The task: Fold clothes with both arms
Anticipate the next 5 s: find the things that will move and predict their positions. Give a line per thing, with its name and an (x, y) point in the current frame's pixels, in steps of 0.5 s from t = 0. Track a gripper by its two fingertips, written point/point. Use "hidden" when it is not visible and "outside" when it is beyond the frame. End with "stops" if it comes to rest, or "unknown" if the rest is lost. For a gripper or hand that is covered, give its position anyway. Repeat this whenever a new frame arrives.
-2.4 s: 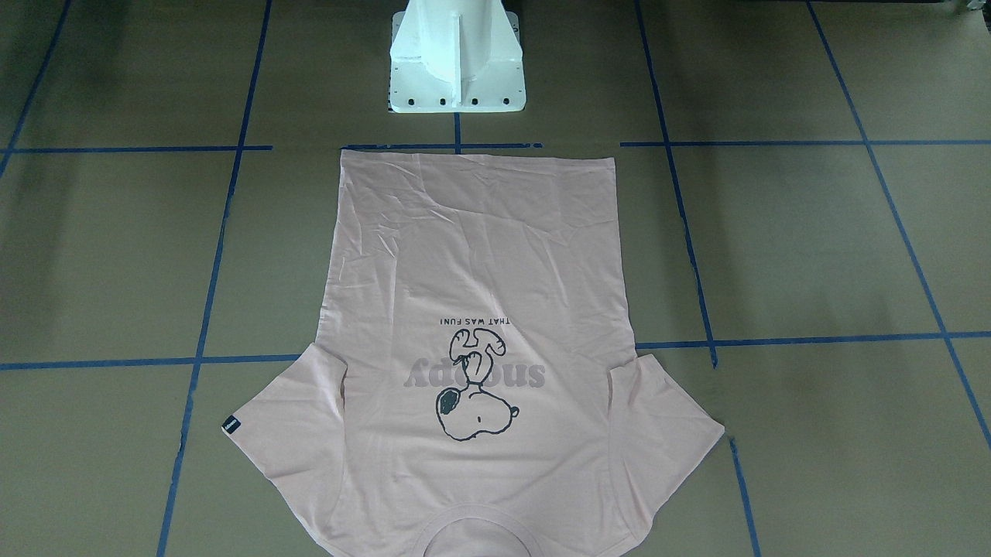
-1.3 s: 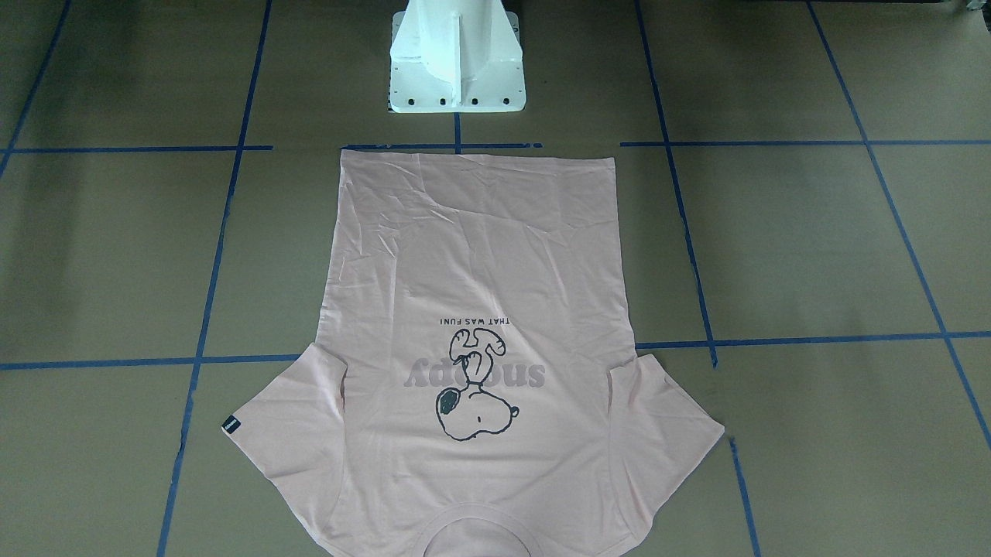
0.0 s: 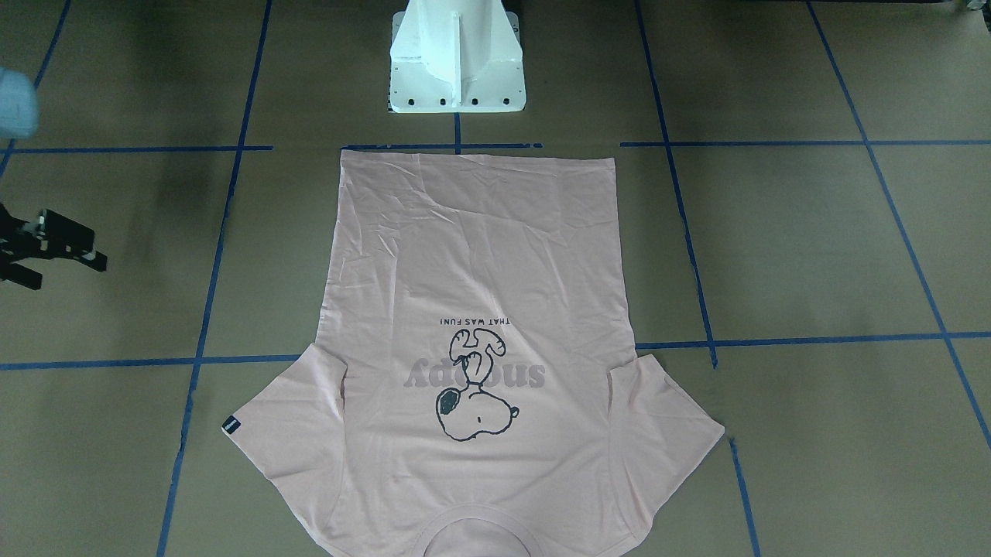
robot's left gripper: outside outside outside outside outside outside outside outside outside outside outside/(970, 143)
robot's right gripper: (102, 266)/(41, 283) (162, 312)/(102, 316) (221, 359)/(165, 351) (230, 422)/(177, 407) (250, 437)/(207, 425) (246, 437)/(221, 430) (249, 436)/(248, 436) (329, 432)/(328, 432) (344, 447)/(343, 447) (352, 453)/(341, 451) (372, 442)/(321, 436)

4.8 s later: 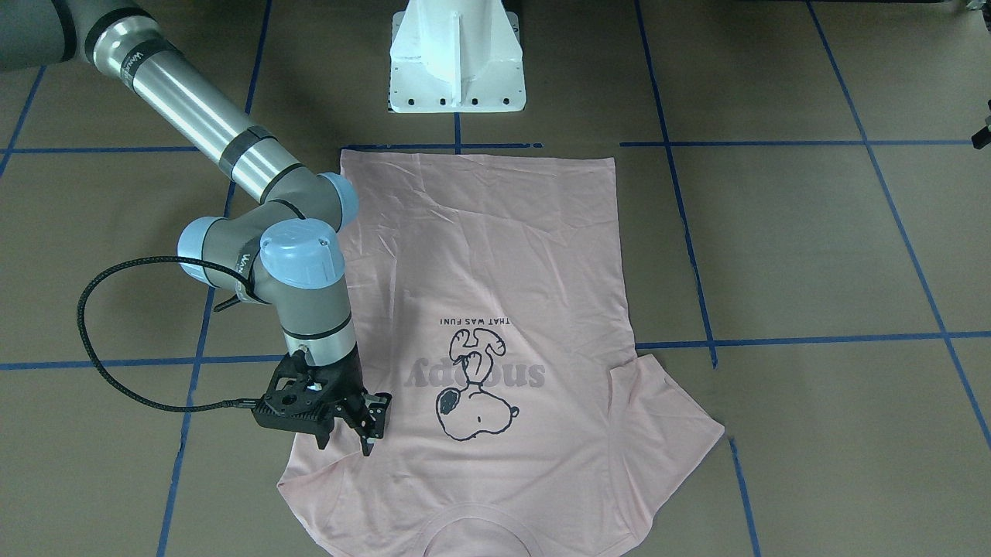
robot's left gripper: outside/(978, 148) outside/(964, 147) (941, 268)/(881, 252) (850, 391)/(790, 380) (772, 421)/(717, 411) (747, 432)/(709, 426) (741, 439)/(709, 433) (727, 435)/(700, 429) (698, 433)/(698, 433) (606, 402)/(605, 402) (568, 419)/(568, 419)
robot's right gripper: (367, 452)/(329, 447) (349, 412)/(289, 407) (286, 351)/(229, 352) (247, 294)/(194, 299) (237, 287)/(185, 293) (173, 283)/(123, 285) (169, 287)/(118, 290) (171, 287)/(119, 290) (171, 287)/(120, 291) stops

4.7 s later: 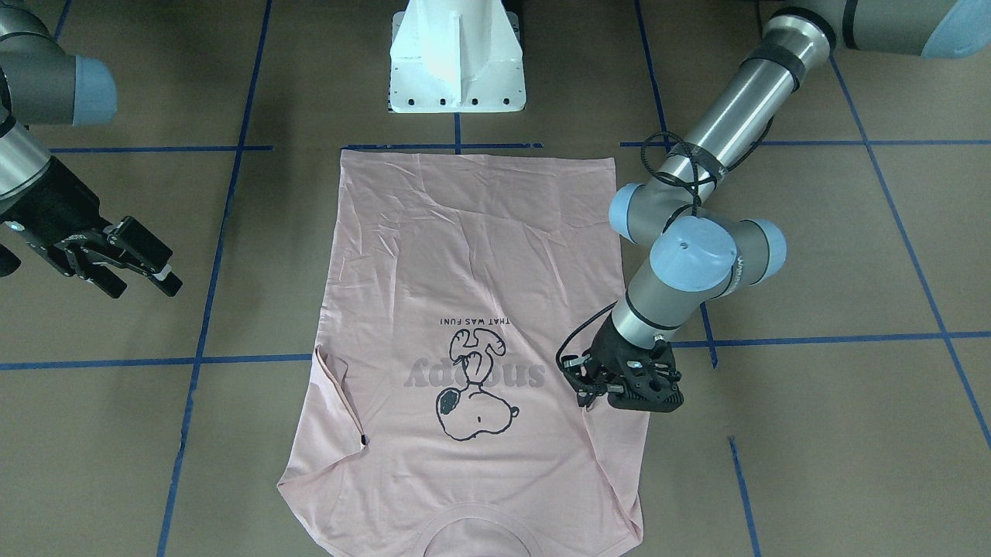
robot's left gripper: (582, 404)/(581, 404) (567, 427)/(566, 427) (575, 447)/(574, 447) (577, 460)/(564, 459) (589, 417)/(550, 412) (598, 331)/(564, 322) (616, 298)/(584, 289) stops
robot's right gripper: (176, 291)/(124, 294) (178, 291)/(126, 294) (185, 291)/(132, 295) (206, 284)/(153, 291) (288, 253)/(240, 256) (386, 180)/(342, 176) (393, 134)/(356, 125) (365, 142)/(332, 129) (365, 148)/(332, 134) (360, 156)/(329, 142) (366, 161)/(336, 147)

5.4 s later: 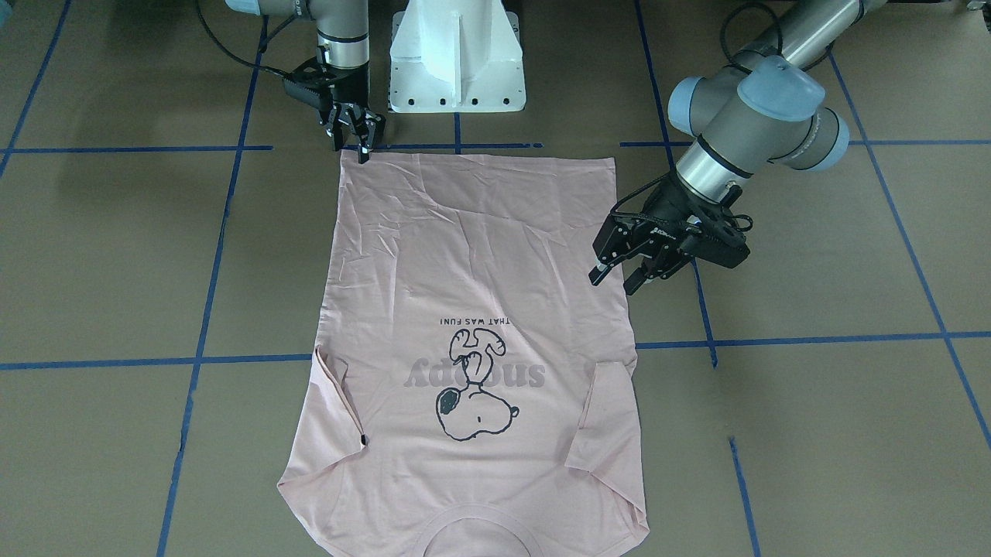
pink Snoopy T-shirt: (472, 370) (470, 367) (469, 365) (468, 363) (468, 362) (468, 362) (468, 362) (468, 352) (469, 342) (469, 332) (471, 341)
robot's left gripper: (624, 293)/(592, 284) (624, 293)/(592, 283) (620, 272)/(589, 264) (631, 209)/(602, 209) (613, 177)/(585, 185) (615, 167)/(589, 177) (612, 159)/(587, 169) (613, 160)/(595, 168) (602, 159)/(601, 159) (582, 113)/(581, 114) (586, 94)/(586, 94)
robot's right gripper: (364, 163)/(339, 151) (356, 160)/(346, 155) (355, 147)/(355, 146) (359, 140)/(358, 140) (357, 143)/(356, 142) (357, 143)/(356, 142) (357, 143)/(357, 142) (357, 143)/(356, 142) (357, 143)/(356, 142) (345, 130)/(345, 130) (337, 117)/(336, 117)

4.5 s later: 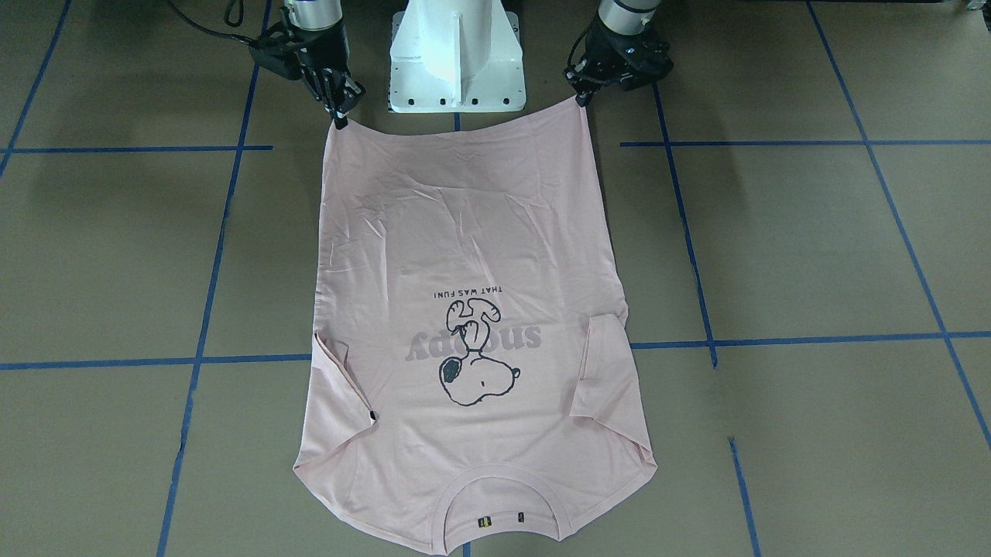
pink Snoopy T-shirt: (469, 331) (471, 342) (474, 357) (478, 380) (482, 389) stops
robot's left gripper: (581, 108)/(580, 108) (589, 99)/(588, 99) (615, 207)/(614, 208) (662, 281)/(661, 281) (677, 358)/(676, 359) (679, 424)/(678, 424) (671, 437)/(670, 437) (670, 445)/(670, 446) (672, 446)/(669, 447) (673, 444)/(663, 447) (652, 431)/(635, 436)
robot's right gripper: (343, 128)/(342, 127) (337, 119)/(337, 118) (338, 193)/(338, 193) (297, 293)/(296, 292) (322, 403)/(321, 402) (326, 444)/(325, 443) (316, 454)/(315, 454) (312, 458)/(311, 458) (325, 456)/(324, 455) (332, 454)/(325, 452) (326, 464)/(305, 454)

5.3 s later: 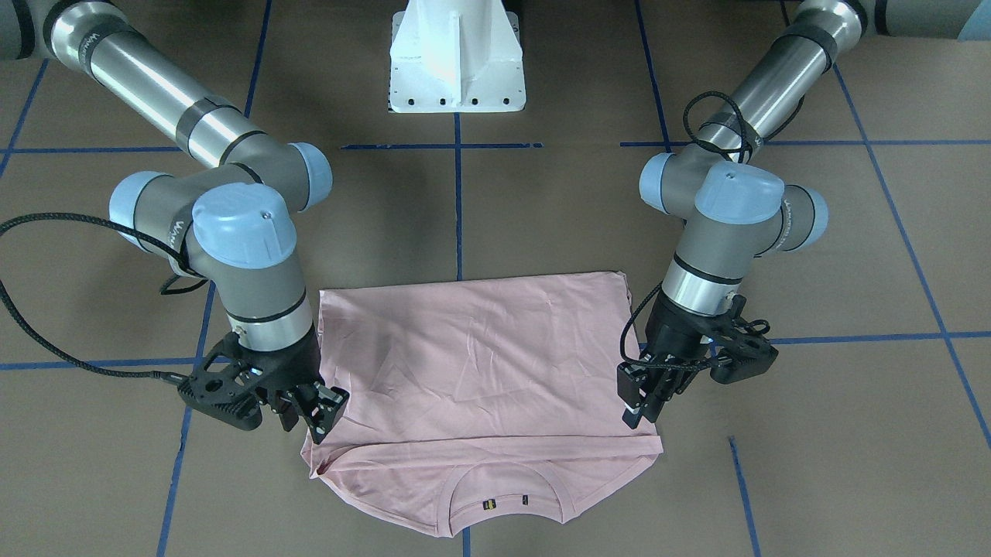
pink Snoopy T-shirt: (483, 395) (483, 395) (483, 395) (483, 395) (483, 395) (483, 395) (483, 395) (478, 384) (449, 325) (421, 266) (393, 210)
robot's left gripper: (647, 422)/(629, 428) (648, 413)/(631, 418) (643, 411)/(625, 416) (640, 411)/(622, 415) (638, 411)/(620, 416) (636, 410)/(618, 415) (635, 407)/(616, 412) (634, 405)/(616, 410) (630, 402)/(611, 406) (622, 396)/(603, 400) (600, 354)/(581, 355)
robot's right gripper: (322, 442)/(294, 430) (320, 341)/(290, 331) (338, 306)/(310, 291) (340, 295)/(314, 279) (342, 293)/(316, 278) (338, 298)/(314, 284) (327, 295)/(325, 293) (328, 297)/(328, 297) (322, 245)/(322, 244) (337, 109)/(337, 109) (348, 46)/(340, 42)

